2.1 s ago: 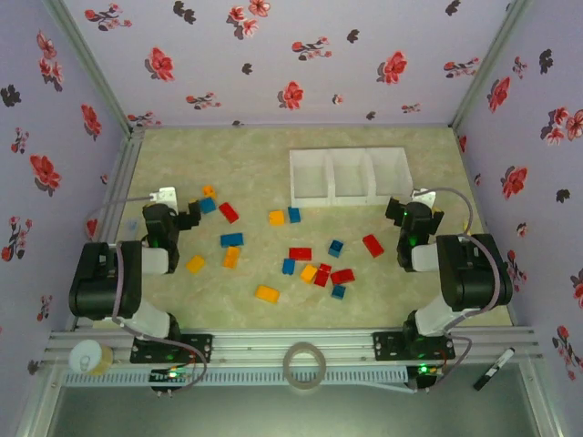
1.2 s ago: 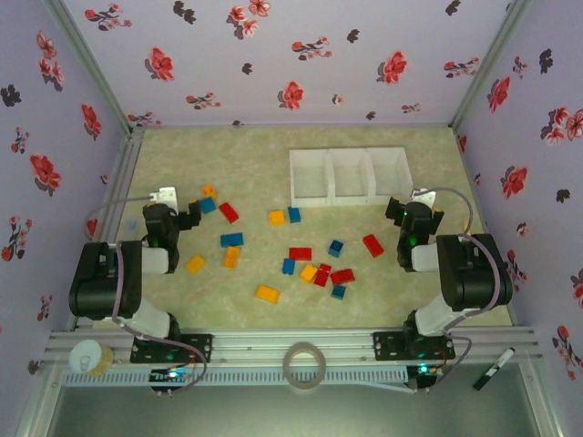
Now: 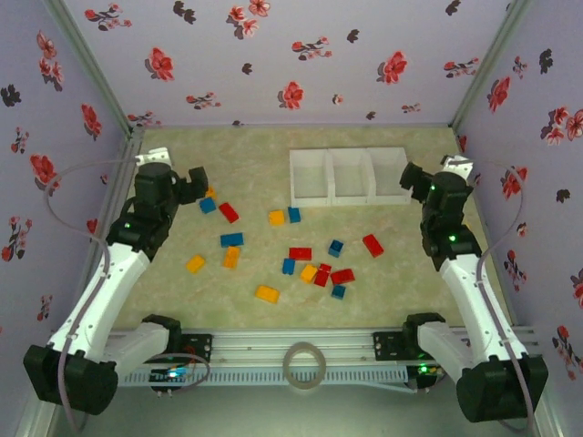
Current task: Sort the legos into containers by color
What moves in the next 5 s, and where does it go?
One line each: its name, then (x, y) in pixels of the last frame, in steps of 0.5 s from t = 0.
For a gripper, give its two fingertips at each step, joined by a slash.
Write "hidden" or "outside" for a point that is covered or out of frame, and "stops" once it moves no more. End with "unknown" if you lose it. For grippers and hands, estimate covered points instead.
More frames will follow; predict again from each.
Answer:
small yellow lego brick: (209, 191) hidden hidden (207, 191) (197, 189) (199, 189) (204, 189) hidden hidden hidden hidden
robot's left gripper: (159, 179)/(195, 170) (178, 194)/(210, 185) (189, 196)/(212, 189) (197, 194)/(218, 187) (188, 192)/(213, 185) (190, 194)/(212, 189) (194, 189)/(210, 185) (201, 187)/(212, 185) (250, 167)/(262, 168) (296, 163)/(308, 165) (298, 163)/(316, 167)
robot's right gripper: (418, 165)/(452, 180) (384, 191)/(414, 197) (379, 203)/(406, 208) (378, 205)/(405, 209) (378, 207)/(406, 211) (378, 207)/(405, 211) (378, 207)/(405, 211) (378, 208)/(404, 211) (379, 209)/(404, 213) (379, 213)/(403, 217) (380, 218)/(404, 222)

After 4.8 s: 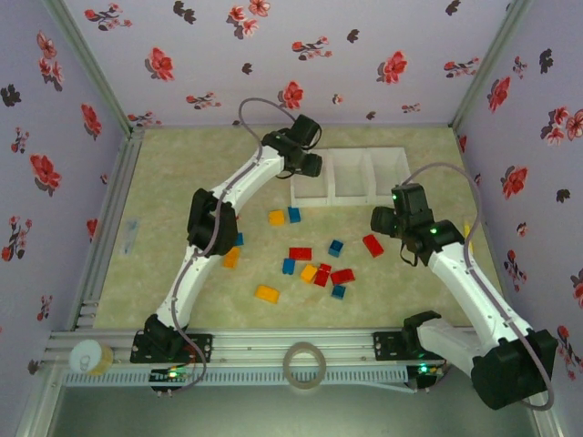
long red lego brick: (373, 245) (373, 245) (373, 245) (373, 245) (373, 245) (373, 246) (372, 247) (373, 230) (390, 190) (395, 180) (392, 187)
robot's left gripper: (298, 166)/(314, 169) (284, 173)/(303, 176) (248, 199)/(270, 202) (243, 206)/(265, 209) stops
robot's right gripper: (380, 217)/(404, 221) (380, 220)/(404, 225) (373, 239)/(395, 243) (368, 247)/(390, 249) (364, 242)/(384, 245) (364, 244)/(380, 245) (366, 244)/(376, 245) (369, 228)/(377, 229) (386, 188)/(395, 190) (389, 175)/(401, 178) (385, 177)/(400, 181)

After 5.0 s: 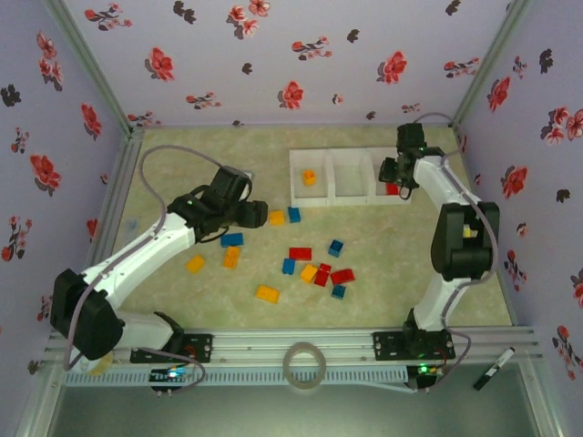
square yellow lego brick: (276, 218) (276, 218) hidden (276, 218) (276, 218) (279, 213) (300, 182) (305, 169) (303, 170) (306, 171) (309, 173)
robot's left gripper: (239, 208)/(262, 211) (244, 217)/(265, 219) (256, 217)/(278, 217) (265, 215)/(289, 216) (269, 216)/(285, 216) (268, 212)/(281, 213) (293, 167)/(307, 168) (295, 158)/(308, 160) (285, 165)/(306, 168) (260, 182)/(284, 186) (251, 200)/(274, 204)
robot's right gripper: (385, 177)/(400, 180) (351, 196)/(367, 197) (340, 215)/(355, 216) (340, 223)/(355, 224) (339, 223)/(355, 224) (347, 220)/(362, 222) (353, 223)/(368, 224) (360, 227)/(376, 228) (358, 235)/(376, 236) (338, 244)/(357, 245) (329, 245)/(348, 248)

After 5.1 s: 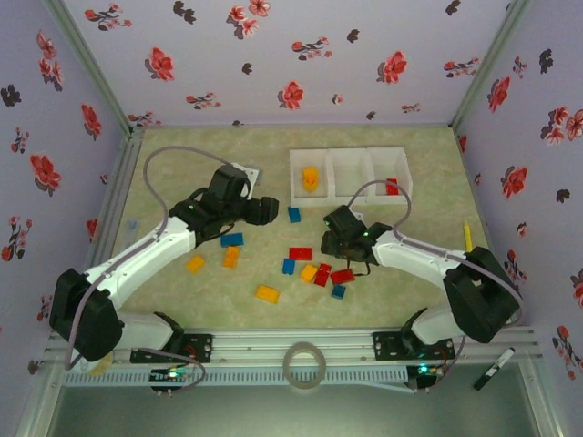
robot's left gripper: (251, 200)/(274, 205) (254, 199)/(278, 206) (253, 199)/(276, 205) (252, 199)/(275, 206) (249, 201)/(272, 207) (248, 206)/(272, 211) (243, 218)/(267, 221) (270, 220)/(293, 220) (281, 220)/(302, 218) (283, 217)/(298, 216) (283, 219)/(293, 218)
robot's right gripper: (329, 244)/(347, 248) (328, 243)/(342, 246) (333, 240)/(342, 242) (351, 192)/(359, 194) (344, 164)/(359, 166) (347, 172)/(363, 174) (340, 186)/(357, 187) (340, 200)/(357, 201) (348, 201)/(366, 203) (351, 201)/(370, 203) (356, 201)/(375, 203)

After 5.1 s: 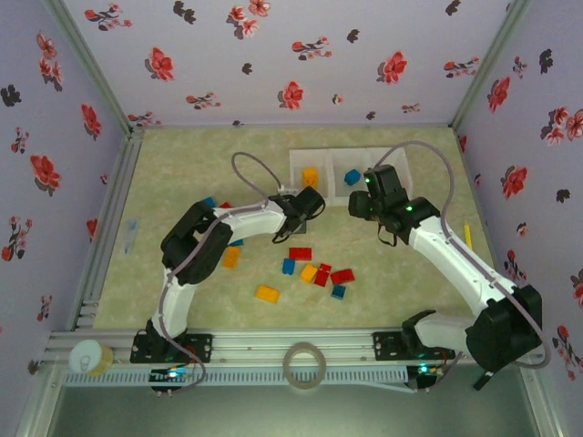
robot's left gripper: (281, 222)/(291, 222) (295, 206)/(305, 207) (339, 175)/(349, 178) (342, 162)/(359, 165) (327, 164)/(347, 168) (278, 175)/(301, 179) (215, 211)/(238, 210) (189, 224)/(212, 218) (180, 227)/(203, 220) stops
robot's right gripper: (357, 202)/(376, 203) (361, 200)/(381, 203) (371, 206)/(391, 209) (375, 218)/(394, 222) (373, 222)/(392, 226) (348, 224)/(367, 226) (308, 241)/(326, 238) (254, 232)/(271, 226) (222, 221)/(239, 213) (223, 217)/(235, 211) (230, 213)/(238, 209)

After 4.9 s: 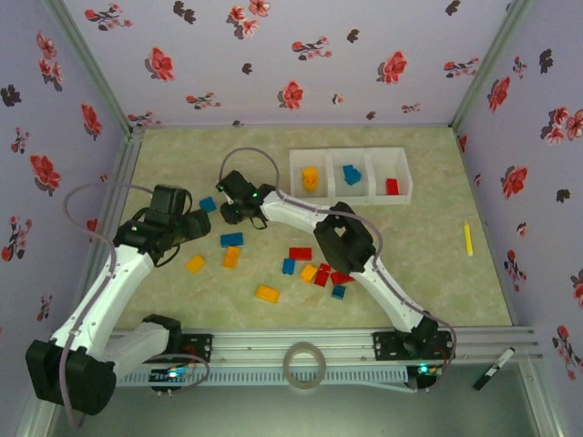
long red lego brick: hidden (281, 163) (342, 163) (383, 168) (382, 176) (381, 179) hidden hidden (381, 179) stops
long yellow lego brick: (231, 257) (231, 257) (231, 257) (231, 257) (231, 257) (231, 257) (231, 257) (236, 253) (248, 245) hidden (306, 170)
robot's left gripper: (178, 228)/(201, 221) (178, 229)/(201, 221) (183, 230)/(205, 223) (191, 230)/(213, 224) (199, 235)/(223, 229) (213, 252)/(236, 249) (219, 259)/(240, 256) (227, 259)/(242, 258) (242, 250)/(252, 250) (268, 203)/(278, 204) (295, 169)/(304, 171)
robot's right gripper: (229, 214)/(237, 210) (252, 197)/(259, 194) (348, 156)/(357, 156) (378, 164)/(387, 165) (376, 168)/(393, 169) (360, 178)/(378, 179) (364, 183)/(384, 185) (366, 184)/(386, 186) (370, 185)/(391, 187) (375, 193)/(396, 195) (379, 197)/(401, 200)

